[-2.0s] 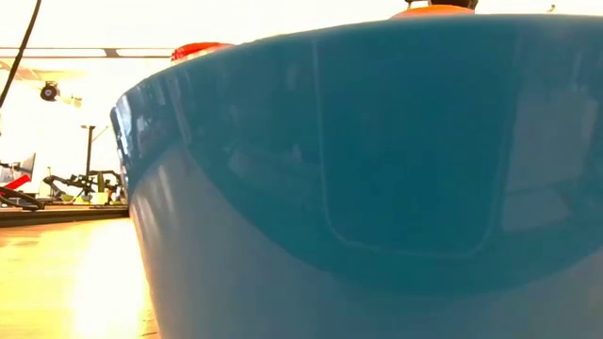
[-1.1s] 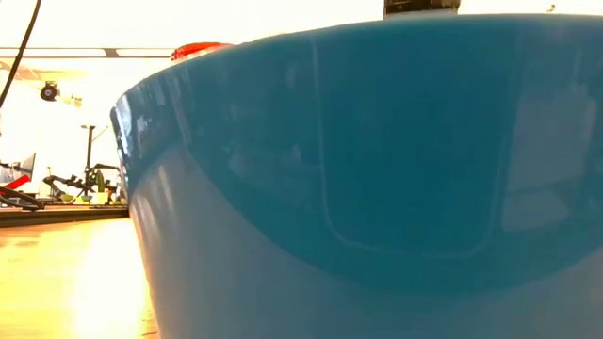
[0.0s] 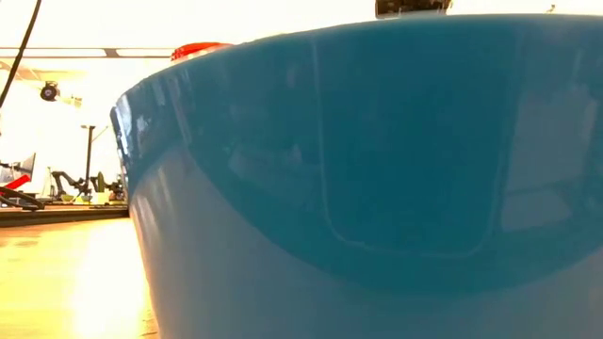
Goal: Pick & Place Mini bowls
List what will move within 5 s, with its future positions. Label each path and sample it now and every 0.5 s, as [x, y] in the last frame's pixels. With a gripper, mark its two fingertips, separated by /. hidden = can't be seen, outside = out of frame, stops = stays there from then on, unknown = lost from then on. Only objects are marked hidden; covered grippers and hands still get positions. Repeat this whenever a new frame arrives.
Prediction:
blue mini bowl: [396, 192] [396, 192] [396, 192] [396, 192] [396, 192] [396, 192] [396, 192] [396, 192] [396, 192] [396, 192] [412, 186]
robot's left gripper: outside outside outside outside outside outside outside outside [267, 7]/outside [228, 108]/[229, 76] [249, 176]/[256, 147]
robot's right gripper: [392, 84]/[392, 90] [389, 70]/[389, 75] [394, 85]/[394, 89] [388, 85]/[388, 89] [390, 77]/[390, 80] [397, 86]/[396, 89] [393, 60]/[393, 64] outside outside outside outside

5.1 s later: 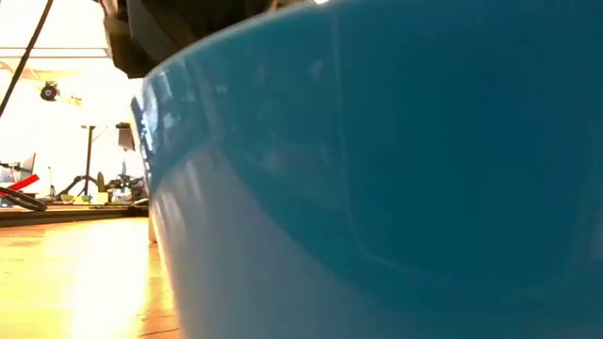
blue mini bowl: [416, 185] [330, 108] hidden hidden [290, 19] [304, 32] [318, 46] [318, 54] [320, 73] stops
robot's left gripper: [258, 184]/[266, 155] [225, 264]/[230, 256] outside outside [274, 50]/[274, 50] [287, 52]/[287, 52] [303, 74]/[303, 74] [302, 74]/[303, 73] [302, 71]/[308, 61] [310, 52]/[315, 44] [314, 52]/[314, 52]

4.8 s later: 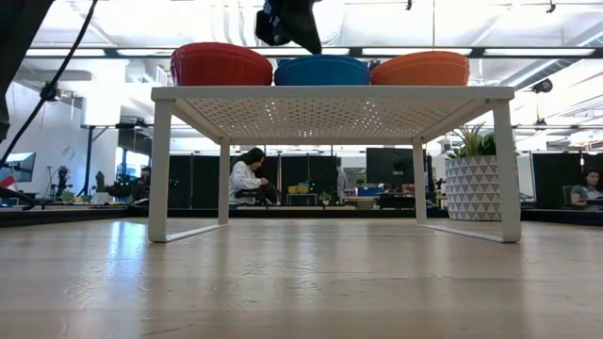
robot's left gripper: [314, 50]/[314, 50] [309, 75]/[309, 75] [310, 1]/[310, 1] outside outside outside outside outside outside [144, 35]/[144, 35] [155, 62]/[155, 62]
robot's right gripper: outside outside outside outside outside outside outside outside outside outside [494, 33]/[494, 33]

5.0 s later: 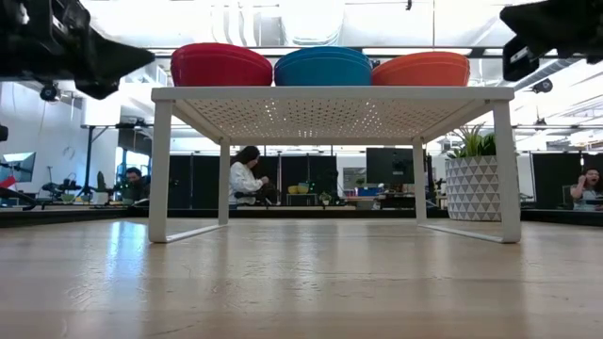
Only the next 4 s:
robot's left gripper: [155, 62]/[155, 62] [158, 80]/[158, 80] [157, 88]/[157, 88] stops
robot's right gripper: [494, 33]/[494, 33] [488, 71]/[488, 71] [490, 80]/[490, 80] stops

